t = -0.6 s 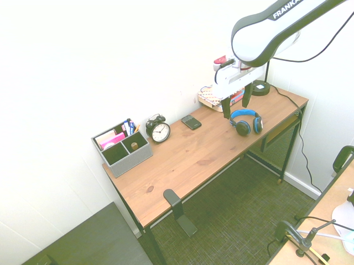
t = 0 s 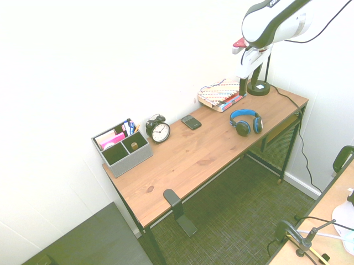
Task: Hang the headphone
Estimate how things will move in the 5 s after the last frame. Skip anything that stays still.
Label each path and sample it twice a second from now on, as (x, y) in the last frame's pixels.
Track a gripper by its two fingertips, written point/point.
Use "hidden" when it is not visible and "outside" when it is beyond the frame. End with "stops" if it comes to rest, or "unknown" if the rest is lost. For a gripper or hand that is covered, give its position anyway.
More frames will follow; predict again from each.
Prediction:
blue and black headphones: (247, 123) (247, 123) (247, 123) (247, 123) (245, 123) (241, 118) (235, 105) (217, 124) (203, 185) (198, 218) (199, 233)
robot gripper: (242, 96)/(253, 86) (243, 104)/(253, 94) (244, 112)/(253, 102) (244, 116)/(251, 108) (245, 117)/(250, 112) (247, 111)/(249, 109) (242, 96)/(244, 94) (223, 110)/(225, 108) (209, 163)/(210, 160) (202, 194)/(203, 190) (201, 210)/(202, 207)

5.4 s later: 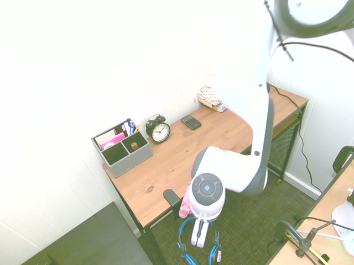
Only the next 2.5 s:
blue and black headphones: (199, 246) (196, 241) (193, 236) (188, 231) (191, 235) (192, 237)
robot gripper: (200, 224)/(201, 220) (197, 224)/(198, 218) (193, 224)/(196, 216) (190, 223)/(196, 206) (184, 181)/(197, 164) (180, 158)/(197, 142)

